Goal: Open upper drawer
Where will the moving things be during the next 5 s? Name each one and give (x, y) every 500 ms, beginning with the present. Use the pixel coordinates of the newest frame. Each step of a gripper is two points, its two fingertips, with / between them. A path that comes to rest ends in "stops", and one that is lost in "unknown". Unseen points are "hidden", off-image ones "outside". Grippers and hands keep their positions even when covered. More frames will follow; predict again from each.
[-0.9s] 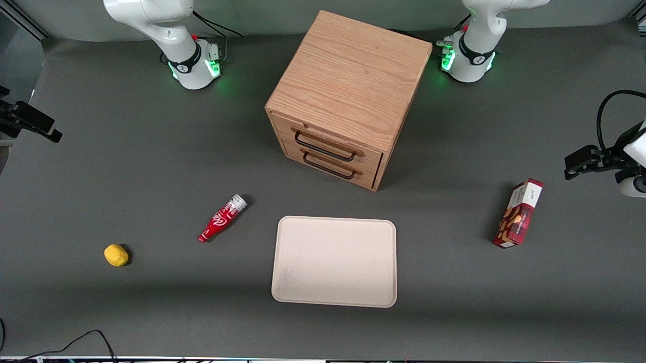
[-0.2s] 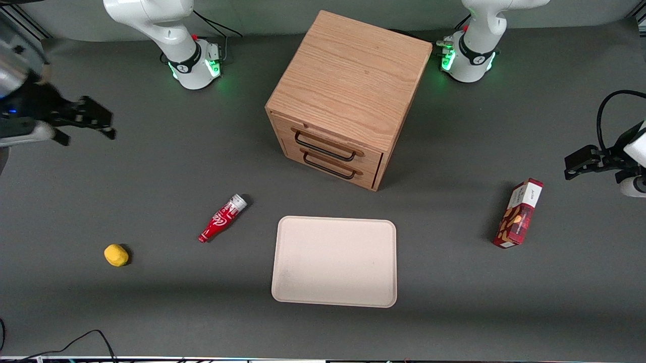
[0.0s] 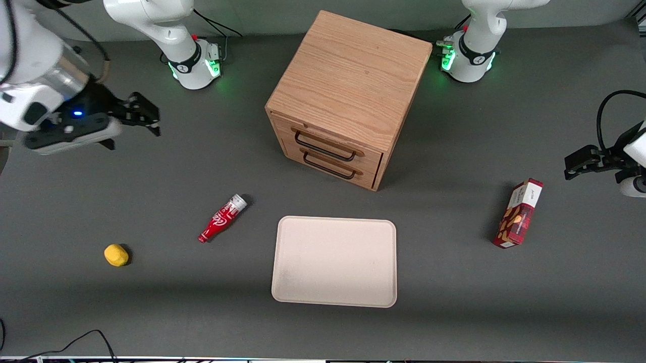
wooden upper drawer with black handle: (343, 107) (343, 107) (343, 107) (343, 107) (343, 107) (343, 107) (343, 107) (337, 119) (330, 134) (322, 151) (317, 163)
gripper: (116, 146)/(158, 133) (186, 160)/(221, 136) (244, 159)/(272, 131) (289, 163)/(310, 134) (307, 178)/(326, 150) (314, 175)/(330, 146) (310, 178)/(326, 149) (297, 192)/(312, 163) (286, 205)/(302, 176) (274, 223)/(292, 193) (267, 234)/(286, 205)

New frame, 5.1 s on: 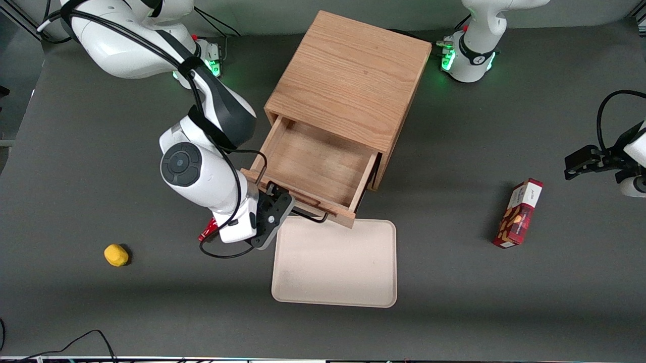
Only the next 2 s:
gripper: (266, 235)/(286, 206) (259, 244)/(279, 214) (263, 239)/(285, 211) (193, 204)/(228, 181) (92, 153)/(134, 141)

